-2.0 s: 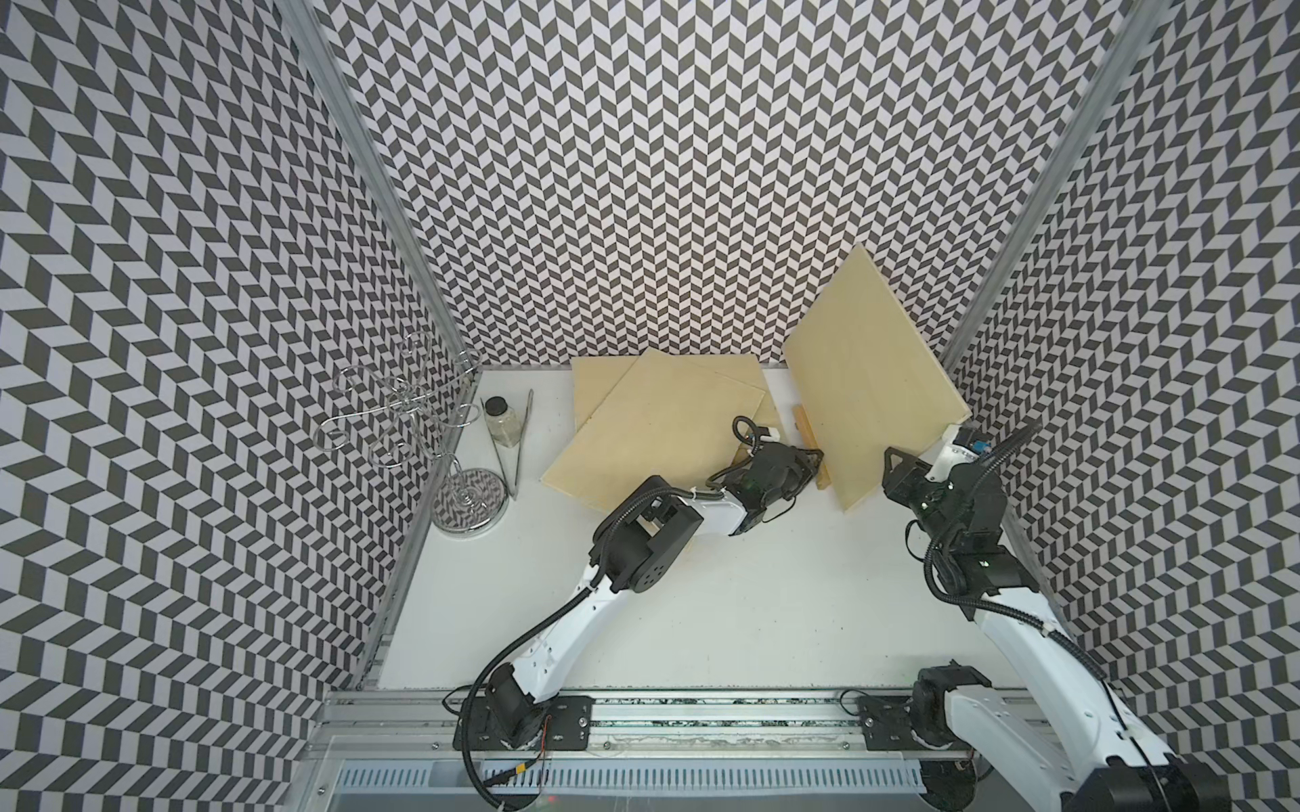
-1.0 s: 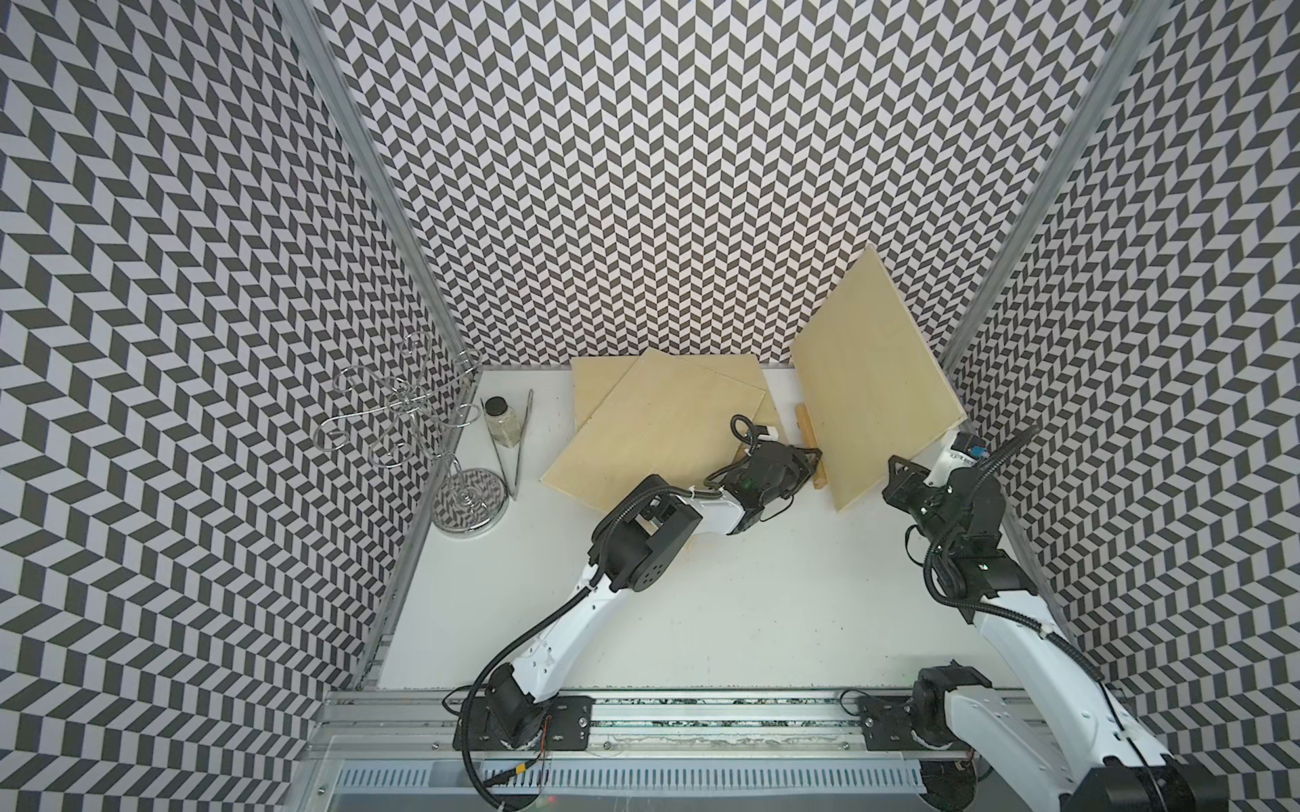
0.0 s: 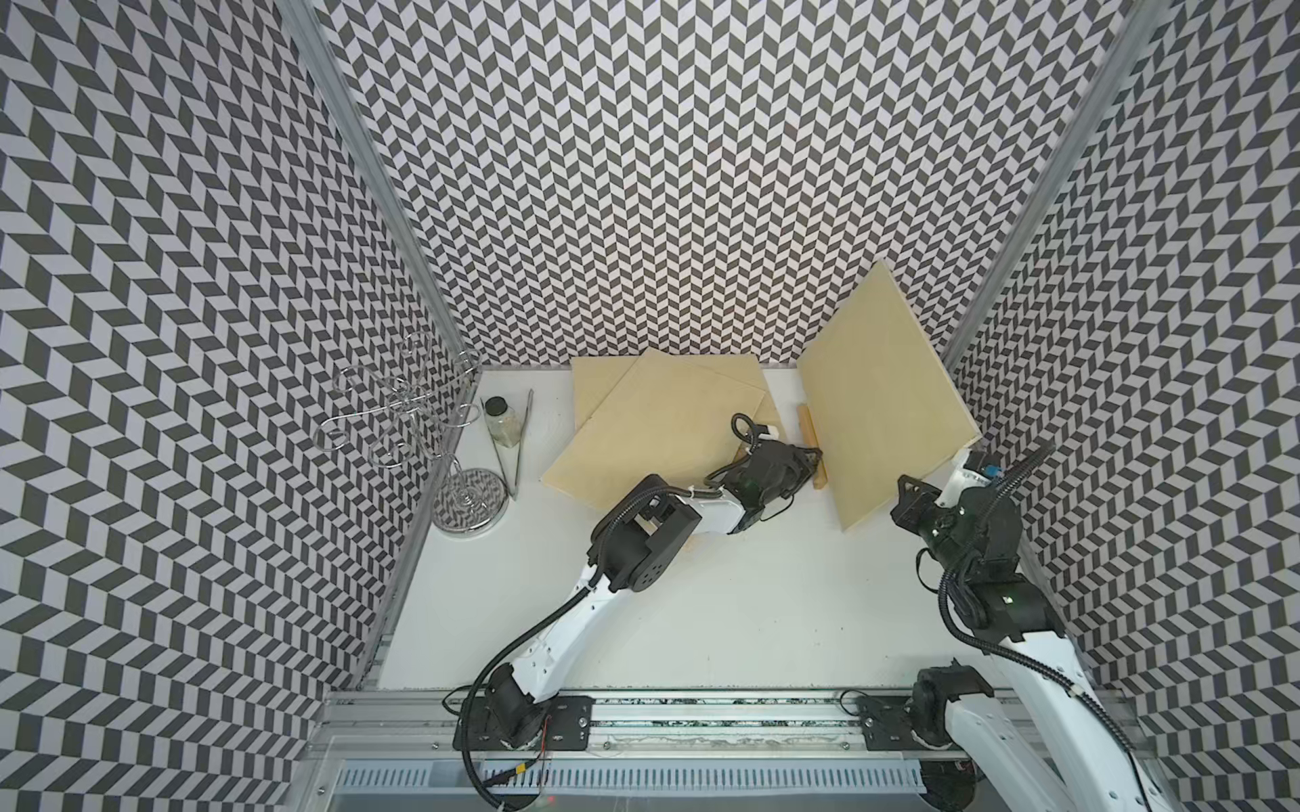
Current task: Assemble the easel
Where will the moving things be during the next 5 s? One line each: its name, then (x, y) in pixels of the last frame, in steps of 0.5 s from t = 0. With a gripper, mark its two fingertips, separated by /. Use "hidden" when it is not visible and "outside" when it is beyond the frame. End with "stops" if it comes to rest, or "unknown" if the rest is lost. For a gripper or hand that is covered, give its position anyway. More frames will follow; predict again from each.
plywood board: (875, 396) (875, 395) (874, 394) (873, 394) (873, 394) (885, 390) (913, 381) (934, 376) stops
small wooden easel: (847, 424) (846, 424) (845, 424) (845, 424) (845, 424) (856, 422) (882, 415) (899, 409) stops
robot's left gripper: (813, 456)/(817, 451) (813, 457)/(817, 452) (783, 465)/(797, 450) (680, 449)/(703, 441) (607, 482)/(633, 472) (603, 487)/(629, 477) (604, 487)/(630, 478) (604, 488)/(630, 478) (603, 490)/(630, 481) (567, 495)/(598, 478) (547, 509)/(577, 483)
robot's right gripper: (899, 482)/(903, 484) (885, 515)/(918, 540) (881, 510)/(918, 533) (779, 504)/(811, 509) (736, 461)/(768, 464) (769, 458)/(802, 464) (804, 441)/(837, 449) (815, 424)/(847, 433) (817, 424)/(850, 432) (738, 466)/(769, 466) (734, 490)/(765, 487)

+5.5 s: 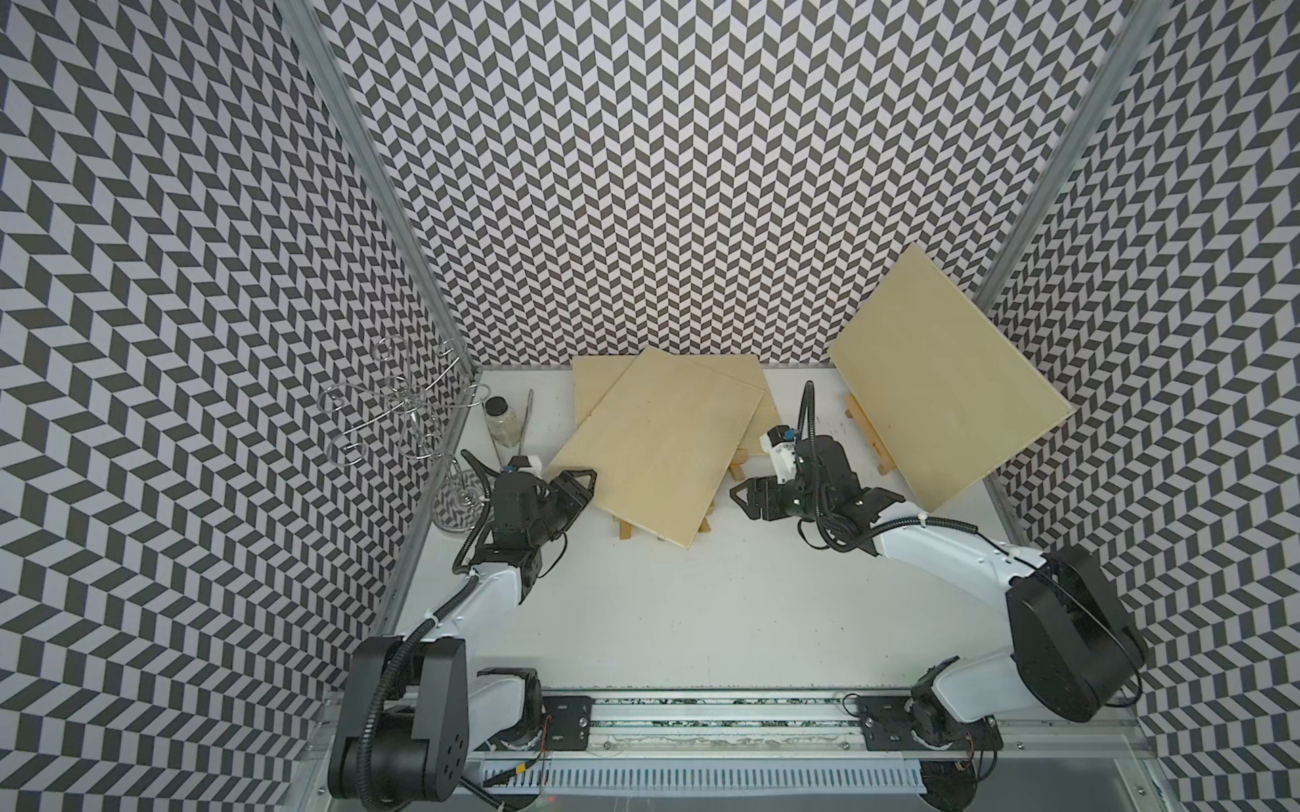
plywood board: (662, 438) (663, 437) (665, 432) (666, 422) (658, 406) (621, 400) (577, 398) (543, 396) stops
small wooden easel: (656, 471) (656, 471) (655, 472) (653, 475) (652, 475) (650, 478) (646, 481) (648, 492) (669, 531) (691, 543) (691, 549)
robot's left gripper: (581, 492)/(596, 473) (591, 492)/(598, 480) (607, 485)/(609, 481) (610, 463)/(612, 461) (608, 424)/(610, 423) (577, 394)/(581, 393) (514, 411)/(517, 409) (513, 415)/(516, 414) (519, 415)/(522, 414) stops
robot's right gripper: (730, 493)/(758, 488) (731, 494)/(759, 488) (732, 495)/(760, 489) (740, 490)/(769, 483) (743, 487)/(773, 479) (702, 520)/(730, 504) (645, 504)/(672, 489) (650, 523)/(677, 507) (689, 556)/(718, 539) (719, 579)/(750, 563) (738, 571)/(773, 556)

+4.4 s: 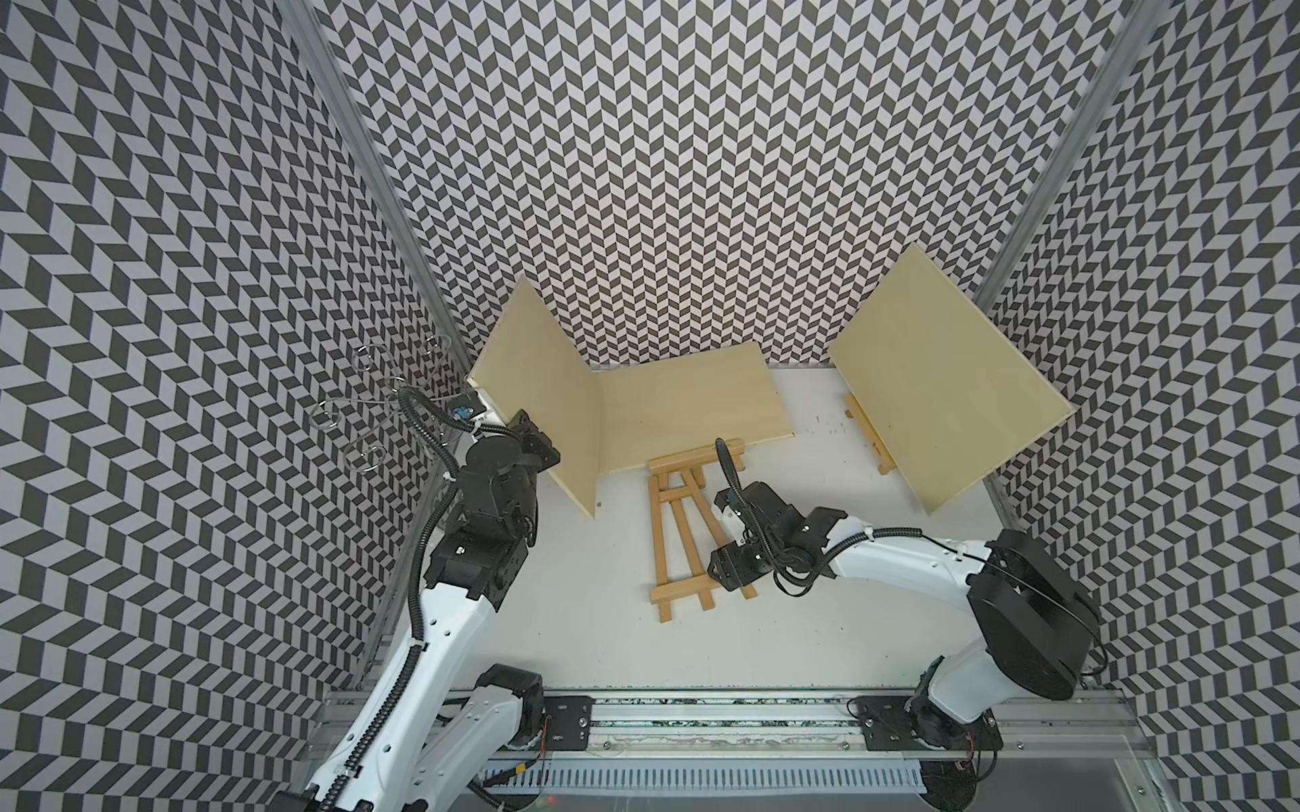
plywood board: (546, 394) (548, 392) (555, 394) (557, 394) (558, 394) (559, 394) (563, 392) (565, 392) (566, 392) (567, 392) (589, 382)
small wooden easel: (691, 542) (691, 548) (691, 550) (693, 550) (753, 486) (812, 422) (857, 414) (857, 426) (845, 449) (833, 471) (831, 469)
robot's left gripper: (521, 415)/(524, 414) (525, 414)/(528, 413) (533, 418)/(536, 417) (538, 423)/(541, 422) (540, 422)/(543, 421) (541, 422)/(545, 421) (547, 422)/(550, 421) (551, 423)/(554, 422) (552, 424)/(555, 423) (553, 423)/(557, 422) (575, 409)/(578, 408)
robot's right gripper: (712, 575)/(742, 559) (752, 600)/(786, 586) (700, 530)/(731, 516) (706, 535)/(715, 531) (732, 527)/(741, 523) (833, 418)/(843, 419) (896, 409)/(908, 411) (892, 430)/(903, 433) (862, 462)/(873, 465) (833, 480)/(865, 494) (779, 485)/(813, 483)

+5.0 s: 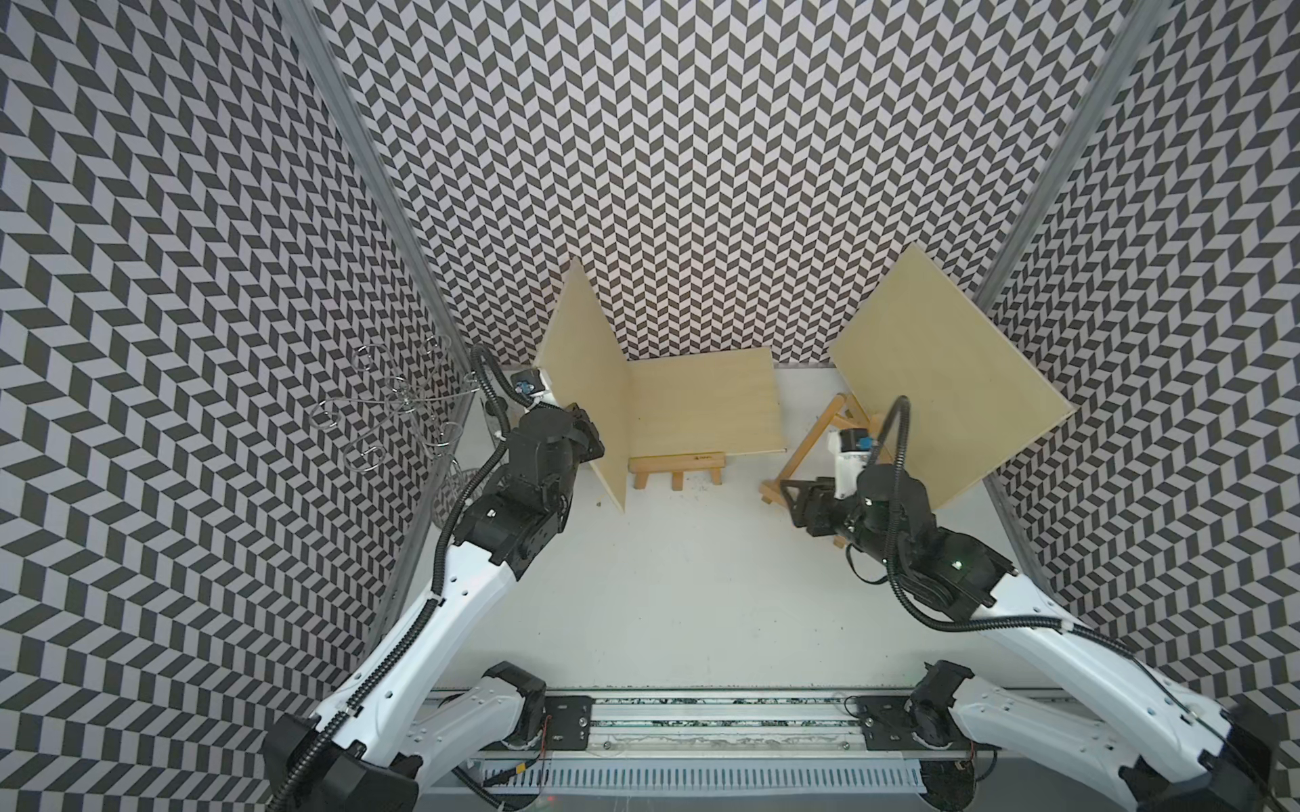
plywood board: (589, 382) (646, 380) (663, 388) (680, 397) (697, 406) (723, 413) (750, 421) (776, 428) (794, 416) (811, 404) (816, 397)
robot's left gripper: (575, 409)/(578, 408) (625, 401)/(629, 399) (630, 410)/(633, 408) (633, 389)/(663, 378) (663, 387)/(702, 382) (572, 356)/(616, 335) (573, 383)/(616, 361) (582, 400)/(625, 379) (600, 406)/(643, 386) (600, 406)/(643, 387) (583, 419)/(628, 398)
robot's right gripper: (779, 485)/(813, 483) (643, 504)/(676, 478) (652, 452)/(678, 440) (678, 436)/(685, 432) (743, 454)/(750, 446) (815, 463)/(819, 461) (828, 470)/(832, 468) (844, 501)/(849, 498) (859, 487)/(863, 485) (854, 480)/(859, 478) (846, 467)/(850, 466)

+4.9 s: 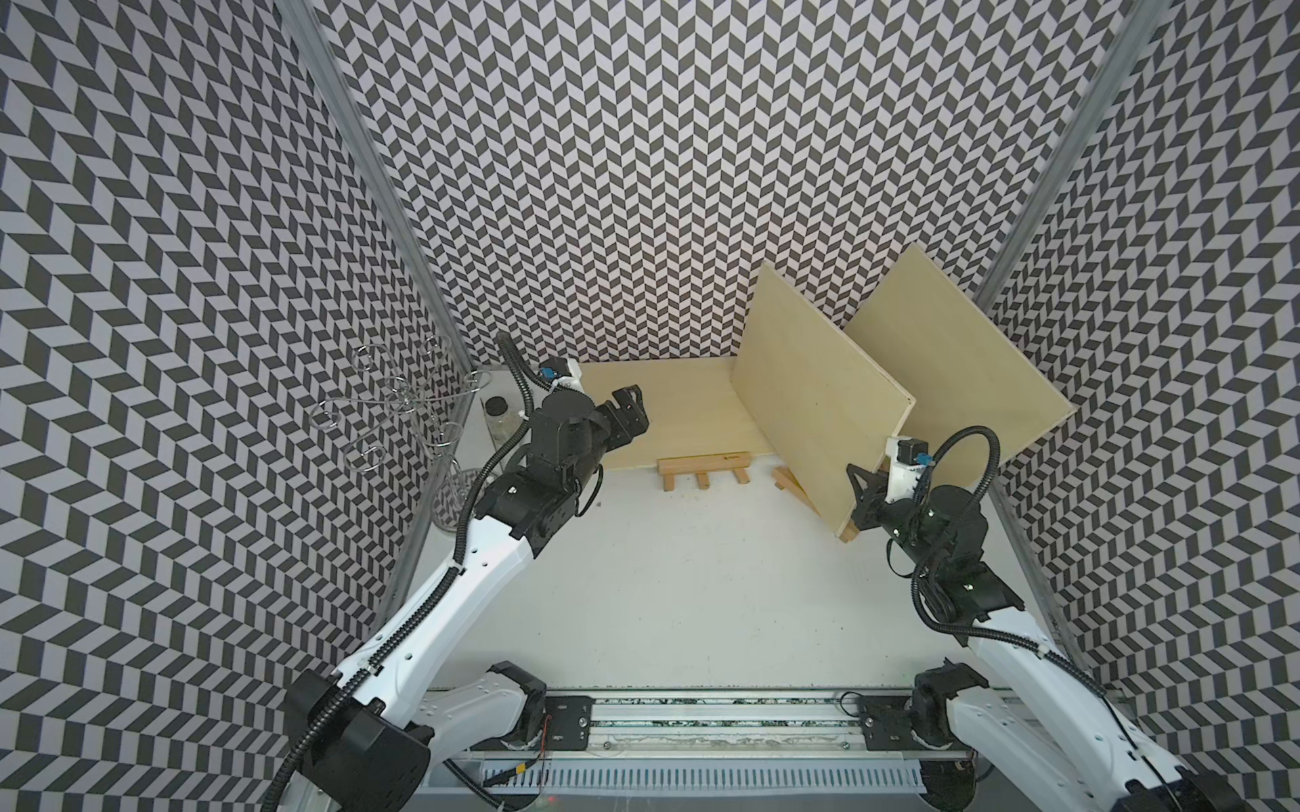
plywood board: (817, 398) (812, 396) (806, 398) (799, 397) (792, 396) (782, 396) (776, 396) (779, 397) (777, 399) (776, 388) (774, 374)
plywood board: (674, 408) (674, 408) (674, 408) (672, 408) (670, 408) (652, 410) (618, 415) (602, 420) (600, 426) stops
small wooden easel: (695, 426) (695, 426) (695, 426) (694, 429) (693, 431) (689, 433) (681, 435) (677, 437) stops
small jar with dark lid: (502, 420) (502, 420) (502, 420) (502, 420) (502, 420) (502, 420) (499, 422) (491, 428) (480, 438) (471, 443) (469, 443)
robot's left gripper: (590, 409)/(635, 389) (557, 451)/(597, 427) (583, 468)/(617, 449) (603, 462)/(620, 451) (610, 444)/(613, 441) (593, 461)/(596, 456) (544, 470)/(547, 463) (520, 489)/(525, 481) (514, 523)/(538, 500) (539, 497)/(582, 472) (584, 446)/(638, 430)
robot's right gripper: (847, 469)/(851, 468) (845, 461)/(849, 460) (841, 463)/(845, 461) (834, 464)/(838, 462) (833, 462)/(837, 460) (826, 464)/(831, 462) (820, 466)/(824, 464) (825, 460)/(830, 459) (825, 457)/(829, 456) (825, 425)/(829, 424) (823, 402)/(828, 401)

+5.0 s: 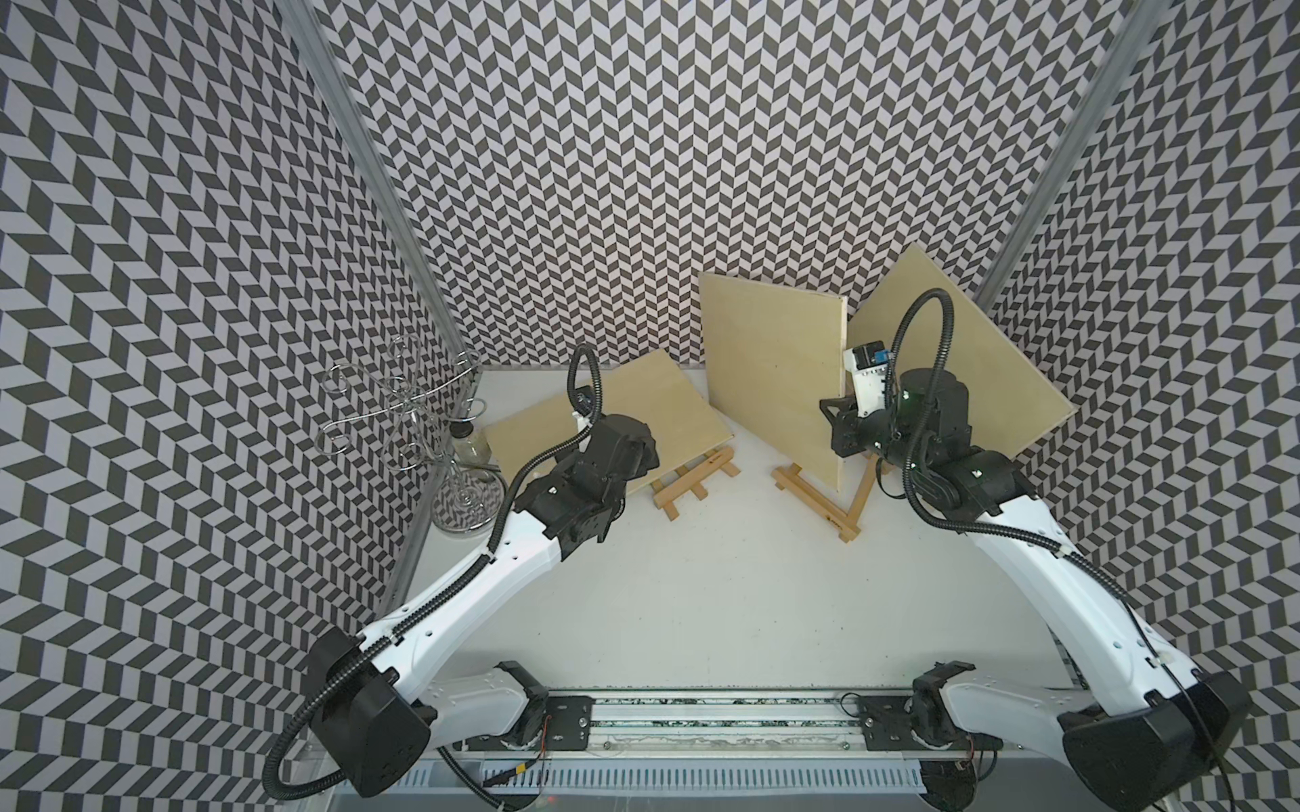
plywood board: (774, 374) (792, 374) (795, 376) (798, 379) (798, 380) (800, 381) (803, 384) (805, 387) (808, 394) (812, 401) (824, 397)
small wooden easel: (841, 469) (841, 469) (841, 469) (841, 469) (839, 466) (826, 449) (820, 444) (817, 443) (815, 444) (815, 445) hidden
robot's left gripper: (584, 446)/(638, 430) (701, 477)/(742, 475) (761, 501)/(789, 482) (778, 499)/(794, 480) (786, 474)/(791, 469) (768, 458)/(772, 452) (747, 461)/(770, 438) (729, 466)/(757, 440) (713, 455)/(743, 432) (758, 462)/(788, 449) (767, 460)/(797, 449)
robot's right gripper: (823, 402)/(828, 401) (842, 396)/(847, 394) (842, 395)/(847, 394) (845, 399)/(850, 398) (847, 404)/(851, 403) (846, 404)/(851, 404) (847, 404)/(851, 403) (850, 410)/(855, 409) (852, 441)/(856, 440) (853, 455)/(857, 454) (857, 458)/(881, 455)

